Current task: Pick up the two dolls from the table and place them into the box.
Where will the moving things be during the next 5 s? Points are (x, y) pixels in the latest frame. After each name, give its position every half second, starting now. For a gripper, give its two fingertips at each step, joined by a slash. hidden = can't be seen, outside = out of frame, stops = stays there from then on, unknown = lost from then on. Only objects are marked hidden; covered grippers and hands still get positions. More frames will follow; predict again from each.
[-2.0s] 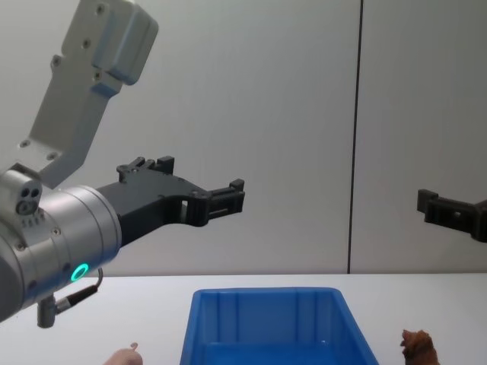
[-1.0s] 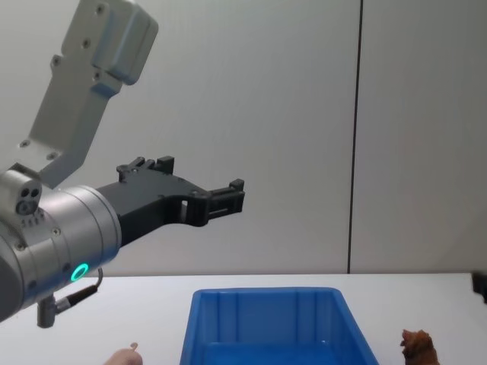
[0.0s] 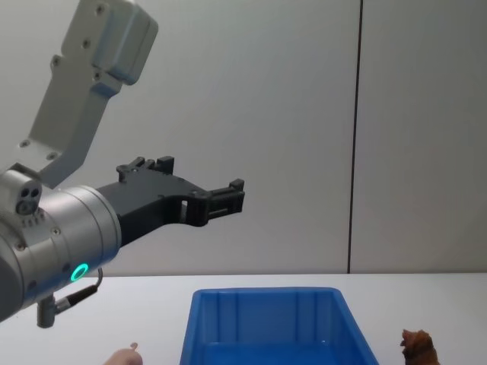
right gripper: outside outside outside outside outside outside (270, 321)/(313, 284) (326, 320)/(372, 286) (382, 319)/(432, 289) (411, 359)/(467, 327) (415, 363)/(467, 363)

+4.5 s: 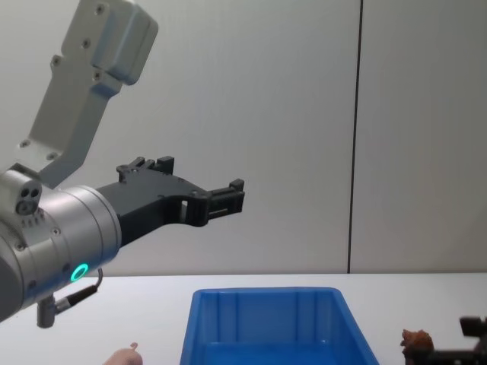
brown toy lion: (422, 357) (422, 357) (416, 359) (417, 330) (384, 260) (308, 310) (255, 359) stops
left gripper: (167, 163)/(238, 187) (167, 163)/(238, 187) (167, 163)/(238, 187) (167, 163)/(238, 187) (167, 163)/(238, 187) (167, 163)/(238, 187) (167, 163)/(238, 187) (167, 163)/(238, 187) (160, 167)/(231, 192) (101, 209)/(175, 236) (85, 262)/(157, 282)
right gripper: (411, 359)/(467, 327) (415, 363)/(467, 363) outside (423, 349)/(460, 333) (386, 285)/(424, 271) (329, 276)/(366, 258) (309, 277)/(351, 254) (372, 271)/(422, 248) (432, 281)/(480, 257) (450, 283)/(485, 259) (453, 283)/(485, 260)

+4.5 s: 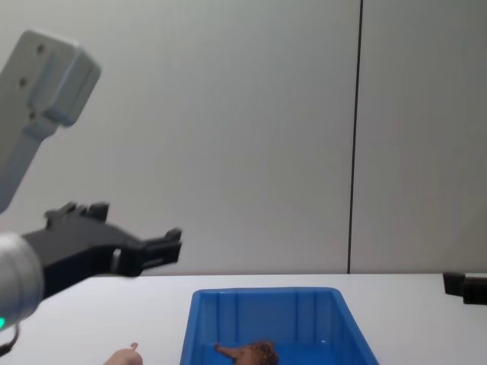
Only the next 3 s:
pink toy pig: (123, 361) (123, 361) (123, 361) (123, 361) (124, 361) (126, 360) (137, 302)
left gripper: (101, 209)/(175, 236) (85, 262)/(157, 282) (70, 314)/(140, 328) (57, 356)/(126, 363) outside outside (124, 282)/(151, 293)

